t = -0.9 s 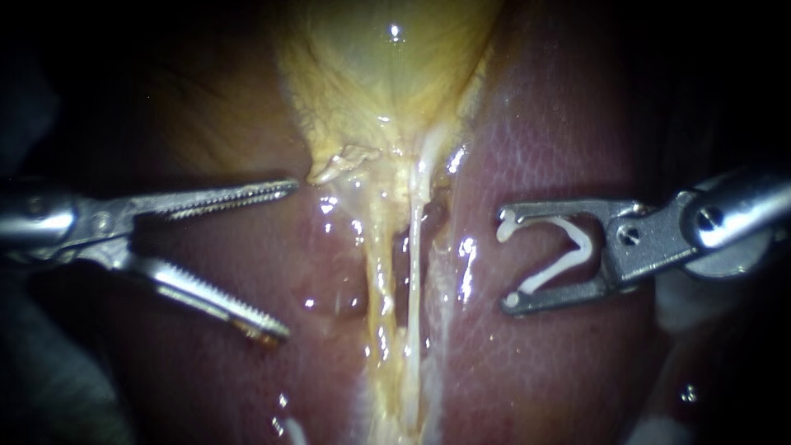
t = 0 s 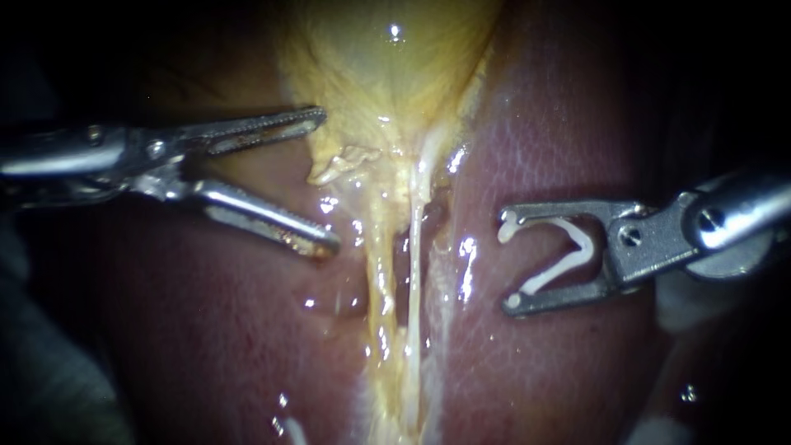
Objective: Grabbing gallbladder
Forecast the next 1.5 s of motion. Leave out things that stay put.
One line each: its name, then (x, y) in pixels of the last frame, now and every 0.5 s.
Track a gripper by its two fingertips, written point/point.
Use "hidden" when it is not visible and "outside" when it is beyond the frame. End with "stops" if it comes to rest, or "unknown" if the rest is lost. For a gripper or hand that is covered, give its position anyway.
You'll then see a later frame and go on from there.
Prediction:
left gripper: (324, 115)/(336, 250) (338, 126)/(352, 224) (358, 147)/(360, 187) (360, 147)/(356, 162)

